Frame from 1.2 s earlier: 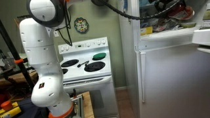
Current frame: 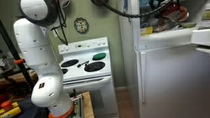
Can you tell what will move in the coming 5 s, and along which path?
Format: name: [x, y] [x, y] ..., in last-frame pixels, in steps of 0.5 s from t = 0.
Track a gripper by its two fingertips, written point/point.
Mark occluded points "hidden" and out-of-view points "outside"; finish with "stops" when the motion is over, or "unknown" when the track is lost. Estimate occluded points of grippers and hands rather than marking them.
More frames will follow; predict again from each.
red ketchup bottle: [175, 12] [170, 12] [157, 18] [138, 27] [120, 36] [106, 41] [101, 42] [96, 40] [91, 44] [86, 49] [87, 54]
white freezer door: [207, 30] [205, 30] [204, 30] [203, 30] [202, 30] [201, 29] [200, 30] [200, 30] [199, 30] stops
gripper: [179, 6]/[163, 14] [176, 6]/[160, 15] [162, 8]/[146, 16] [140, 21]/[125, 26] [125, 32]/[110, 34] [112, 38]/[99, 38] [107, 39]/[95, 39] [102, 38]/[91, 38] [88, 41]/[80, 41] [90, 47]/[83, 49] [90, 53]/[85, 56]

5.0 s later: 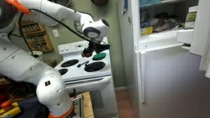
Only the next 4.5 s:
red ketchup bottle: [87, 54] [87, 56] [86, 58] [89, 60] [91, 63] [92, 65] stops
gripper: [90, 53]/[85, 56] [90, 56]/[85, 59] [90, 57]/[84, 60] [90, 61]/[85, 64] [95, 64]/[90, 67] [96, 64]/[90, 67] [97, 60]/[90, 64] [95, 60]/[88, 62] [90, 53]/[80, 53] [88, 49]/[77, 48]

